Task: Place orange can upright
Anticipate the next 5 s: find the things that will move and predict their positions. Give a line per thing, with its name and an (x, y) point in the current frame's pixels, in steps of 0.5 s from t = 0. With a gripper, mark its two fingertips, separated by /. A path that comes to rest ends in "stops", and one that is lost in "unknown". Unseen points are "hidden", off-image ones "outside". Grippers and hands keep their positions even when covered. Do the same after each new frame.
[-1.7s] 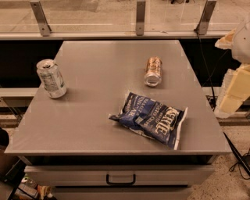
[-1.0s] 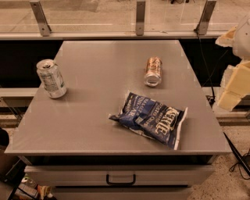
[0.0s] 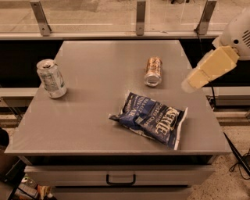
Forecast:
robot gripper: (185, 88)/(213, 43) (177, 82)/(212, 44) (170, 75)/(212, 45) (161, 70)/(209, 47) (151, 70)/(205, 51) (141, 69)/(200, 56) (135, 66)/(194, 56) (131, 64)/(189, 56) (131, 66)/(186, 59) (131, 68)/(183, 62) (132, 69)/(182, 64)

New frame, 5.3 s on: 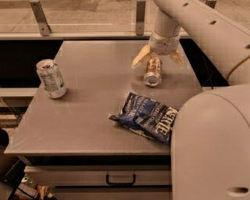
orange can: (154, 71) (154, 71) (154, 71) (154, 71) (154, 71) (154, 71) (154, 71) (154, 71) (154, 70) (155, 69) (161, 63)
robot gripper: (133, 68)/(183, 66) (135, 65)/(185, 66) (136, 64)/(187, 64) (136, 64)/(188, 63) (133, 65)/(186, 64) (132, 68)/(182, 67) (136, 72)/(178, 72) (142, 73)/(168, 73) (144, 73)/(165, 73) (144, 72)/(165, 72) (150, 66)/(171, 66)

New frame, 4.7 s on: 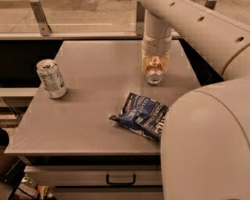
orange can: (155, 69) (164, 61) (173, 52) (174, 41) (171, 28) (168, 20) (163, 21) (159, 23) (158, 25) (157, 28) (157, 30)
robot gripper: (144, 72)/(165, 72) (153, 63)/(175, 63) (162, 55)/(185, 54) (163, 44)/(185, 45) (161, 31)/(179, 29) (158, 23)/(172, 17) (154, 25)/(167, 17) (151, 29)/(162, 19) (150, 31)/(161, 20) (150, 35)/(161, 22) (150, 38)/(161, 24)

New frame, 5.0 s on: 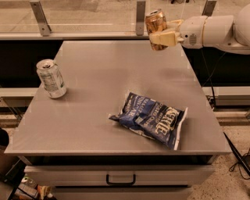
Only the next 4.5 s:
orange can: (157, 30) (155, 37) (154, 42) (154, 46) (154, 49) (155, 52) (157, 54) (159, 55) stops
robot gripper: (150, 38)/(161, 24) (149, 45)/(159, 32) (148, 50)/(158, 38) (147, 54)/(157, 41) (147, 56)/(157, 44) (148, 59)/(158, 47) (151, 60)/(160, 50) (153, 61)/(163, 51) (153, 62)/(163, 51) (152, 65)/(162, 53)

